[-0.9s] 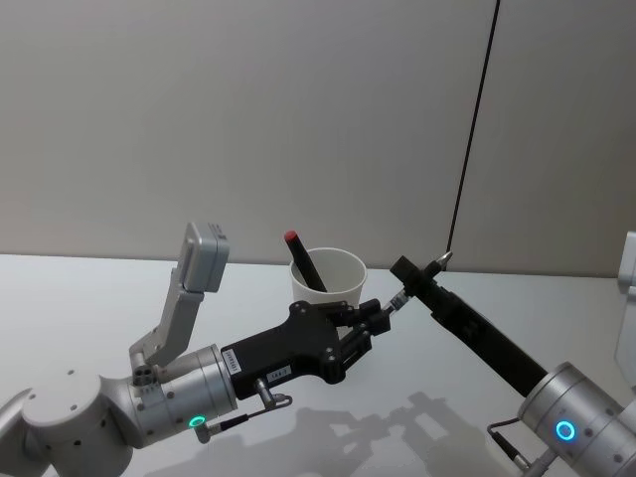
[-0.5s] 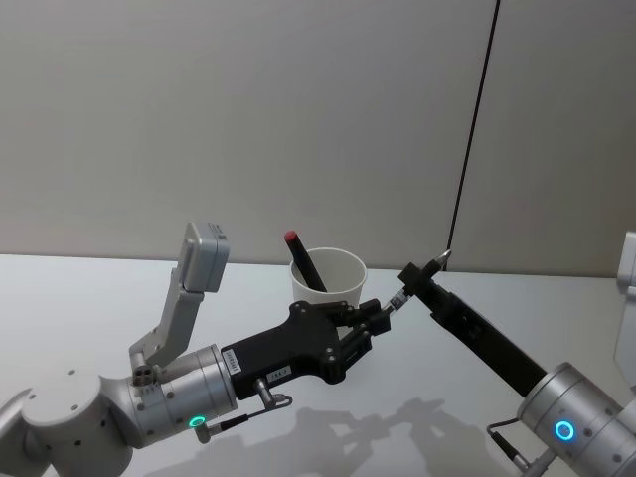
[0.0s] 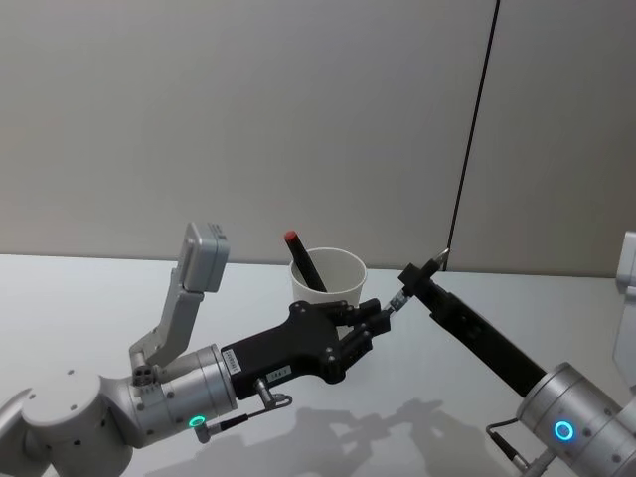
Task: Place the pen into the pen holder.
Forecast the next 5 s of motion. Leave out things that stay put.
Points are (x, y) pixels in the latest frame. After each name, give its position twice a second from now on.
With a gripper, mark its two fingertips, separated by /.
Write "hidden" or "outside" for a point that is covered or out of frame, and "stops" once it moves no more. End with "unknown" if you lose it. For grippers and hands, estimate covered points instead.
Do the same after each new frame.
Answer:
black and silver pen: (395, 302) (395, 302) (397, 301) (414, 283) (433, 229) (425, 191) (391, 184) (360, 201) (334, 248) (317, 300) (318, 301)
left black gripper: (378, 305)/(388, 318) (373, 297)/(399, 329) (366, 291)/(405, 338) stops
right black gripper: (406, 270)/(422, 273) (406, 270)/(422, 273) (409, 269)/(425, 272) (427, 251)/(442, 253) (446, 199)/(459, 199) (435, 162)/(448, 161) (397, 155)/(410, 154) (360, 172)/(373, 169) (334, 191)/(354, 185) (318, 203)/(359, 191) (311, 206)/(369, 189)

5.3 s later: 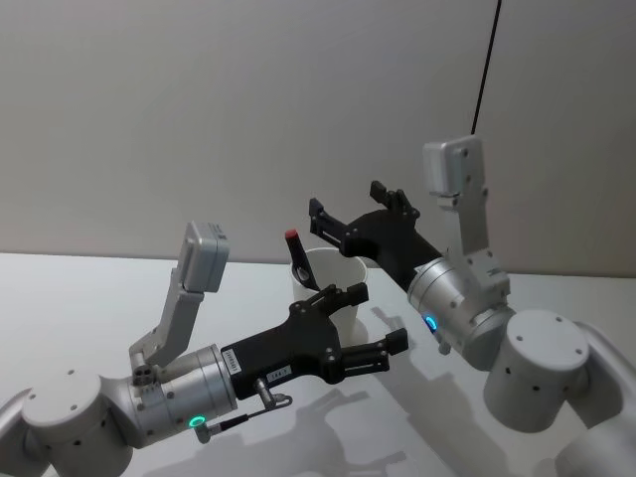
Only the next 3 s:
left black gripper: (366, 291)/(405, 338) (366, 291)/(405, 338) (352, 293)/(395, 338) (334, 296)/(380, 339) (294, 296)/(346, 336) (250, 292)/(308, 329) (223, 288)/(285, 324)
right black gripper: (315, 203)/(377, 186) (358, 183)/(419, 175) (378, 198)/(440, 193) (398, 220)/(461, 215) (416, 268)/(480, 257) (431, 309)/(498, 295) (438, 331)/(507, 315)

